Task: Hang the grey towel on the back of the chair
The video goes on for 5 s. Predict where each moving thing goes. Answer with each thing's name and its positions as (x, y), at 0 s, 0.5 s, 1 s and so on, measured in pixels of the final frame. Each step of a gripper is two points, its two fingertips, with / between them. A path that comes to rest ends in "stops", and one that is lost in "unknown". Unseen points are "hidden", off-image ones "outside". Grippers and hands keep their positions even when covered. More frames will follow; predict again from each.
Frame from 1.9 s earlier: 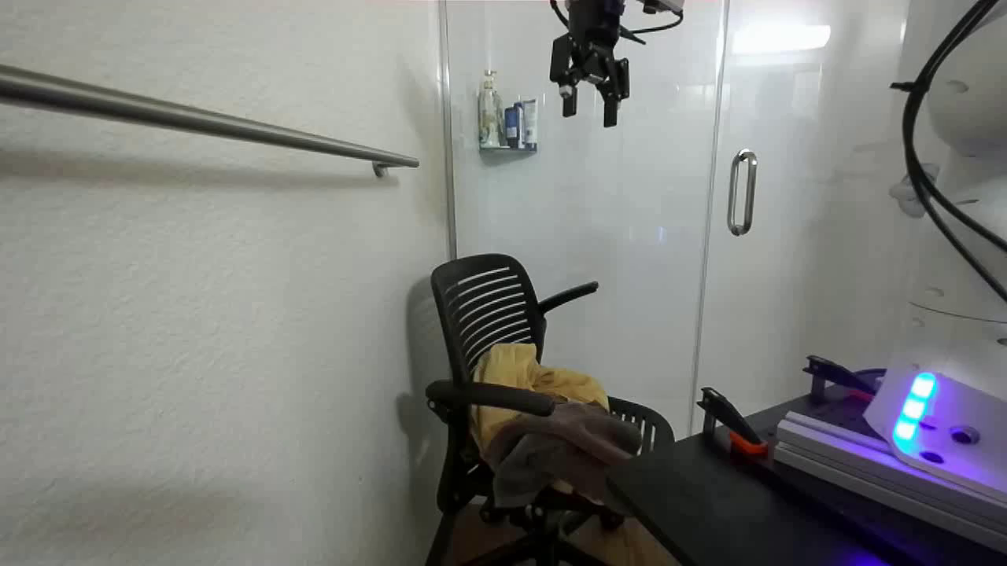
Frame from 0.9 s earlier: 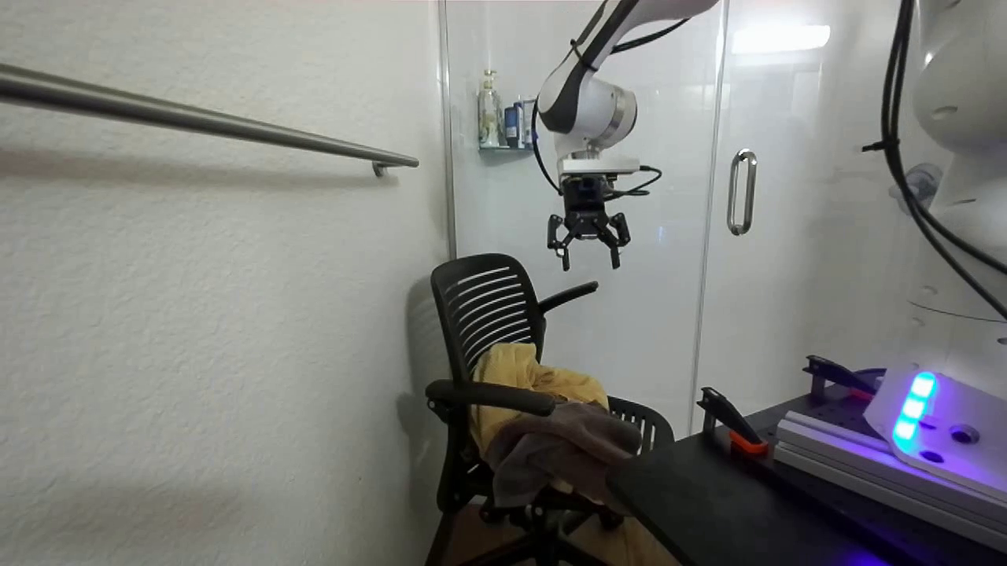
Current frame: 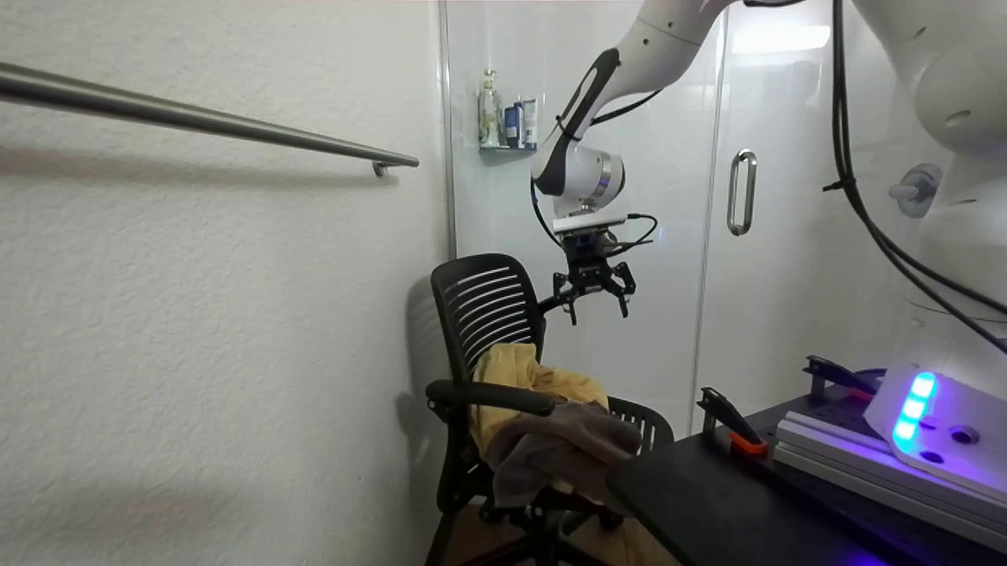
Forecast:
gripper: (623, 315)/(577, 322) (628, 328)/(582, 337) (644, 380)/(601, 388) (659, 395)/(616, 395) (648, 399)/(607, 397) (680, 404)/(639, 404) (683, 396)/(642, 396) (631, 434)/(588, 439) (611, 435)/(567, 437) (603, 432)/(561, 432) (604, 430)/(584, 430)

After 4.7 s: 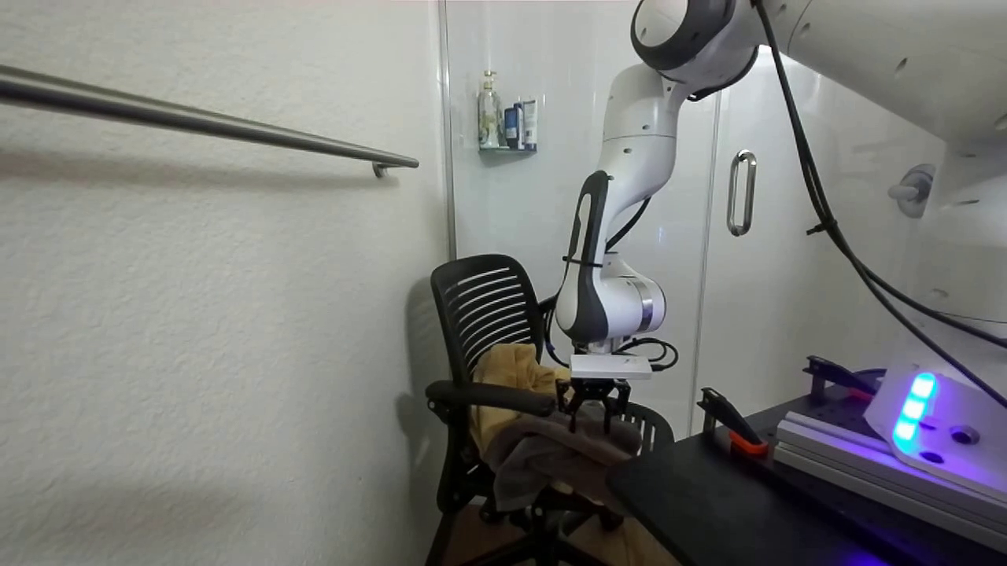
gripper: (605, 430)/(573, 429) (604, 439)/(595, 440) (604, 455)/(604, 455) (599, 372)/(598, 372) (614, 385)/(590, 384) (624, 411)/(583, 405) (624, 420)/(582, 411) (604, 418)/(563, 407) (622, 424)/(582, 416) (615, 447)/(577, 439) (591, 455)/(573, 452)

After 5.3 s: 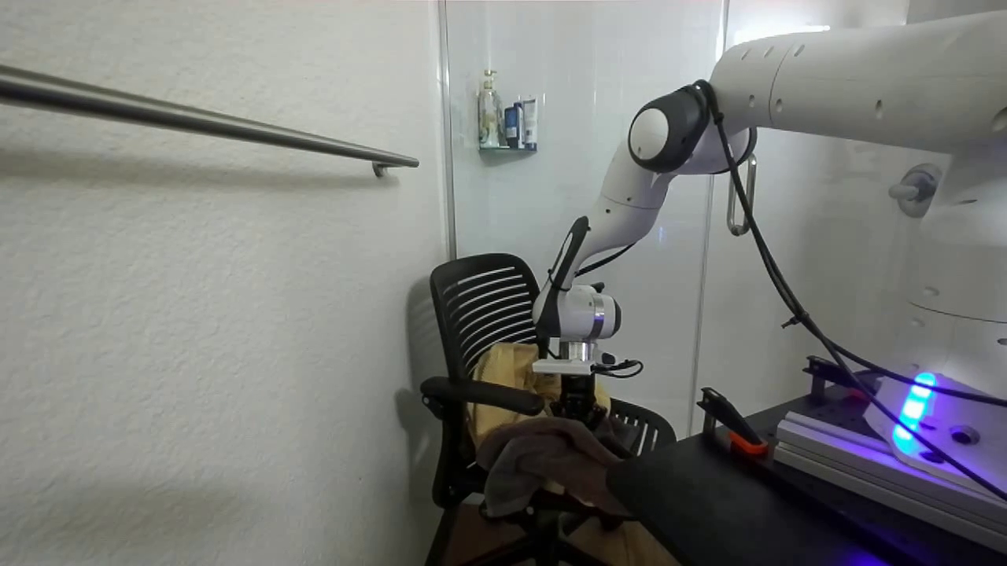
grey towel: (555, 461) (561, 449) (578, 414) (556, 358) (561, 330) (516, 312) (463, 229) (475, 191) (486, 201) (490, 221) (480, 241)
gripper: (582, 451)/(575, 450) (585, 413)/(580, 413) (595, 356)/(589, 356) (567, 283)/(562, 282) (565, 253)/(560, 251) (534, 248)/(529, 245) (468, 159)/(466, 156) (489, 121)/(489, 117) (520, 127)/(520, 124) (473, 168)/(473, 164) (473, 197)/(472, 194)

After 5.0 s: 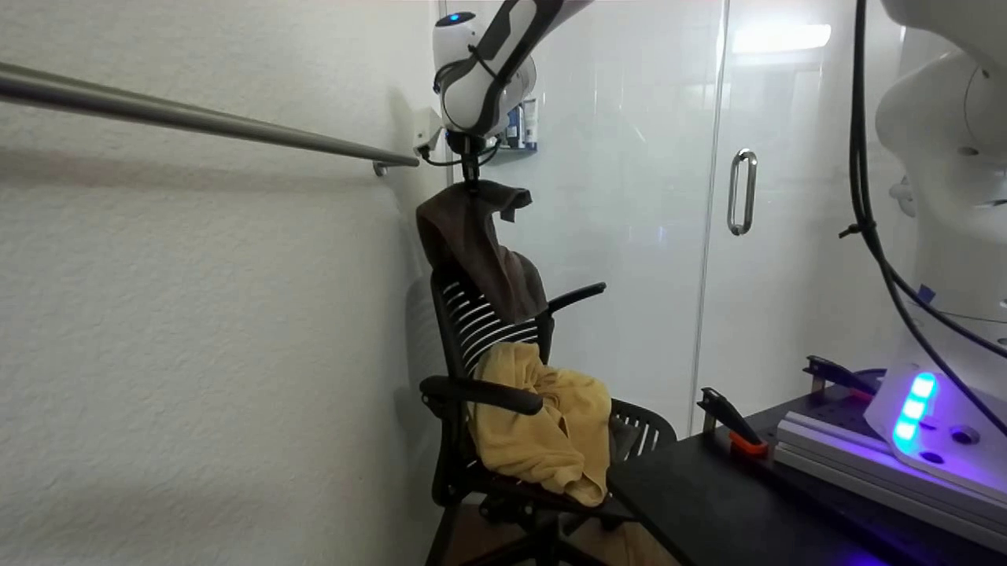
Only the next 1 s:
grey towel: (480, 241) (495, 275) (505, 296)

